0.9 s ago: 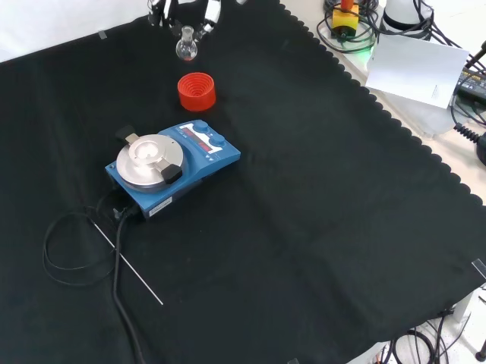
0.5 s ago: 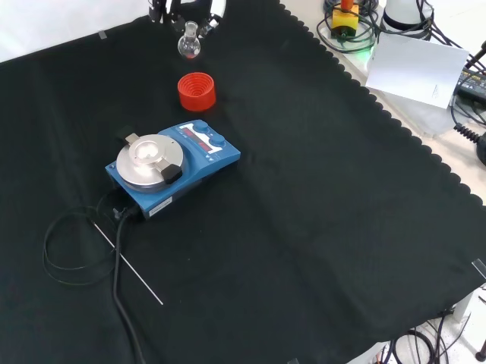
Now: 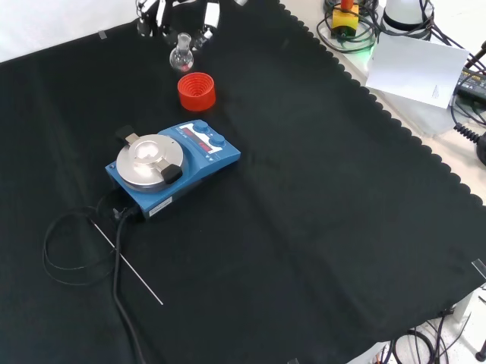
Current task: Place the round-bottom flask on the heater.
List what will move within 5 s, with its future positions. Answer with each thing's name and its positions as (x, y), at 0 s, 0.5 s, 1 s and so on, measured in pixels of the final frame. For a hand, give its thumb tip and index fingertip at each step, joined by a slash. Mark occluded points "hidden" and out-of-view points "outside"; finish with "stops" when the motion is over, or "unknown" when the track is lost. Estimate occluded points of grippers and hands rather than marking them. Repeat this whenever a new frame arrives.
round-bottom glass flask: (181, 55) (173, 78) (165, 94) (156, 110) (147, 127) (146, 137) (145, 142) stops
five-fingered robot hand: (193, 48)/(174, 41) (185, 71)/(163, 64) (175, 87)/(154, 82) (166, 104)/(144, 100) (157, 121)/(134, 118) (156, 129)/(131, 129) (154, 134)/(129, 135) (155, 135)/(127, 137) (156, 131)/(125, 133) (157, 123)/(121, 125) (157, 116)/(118, 116)

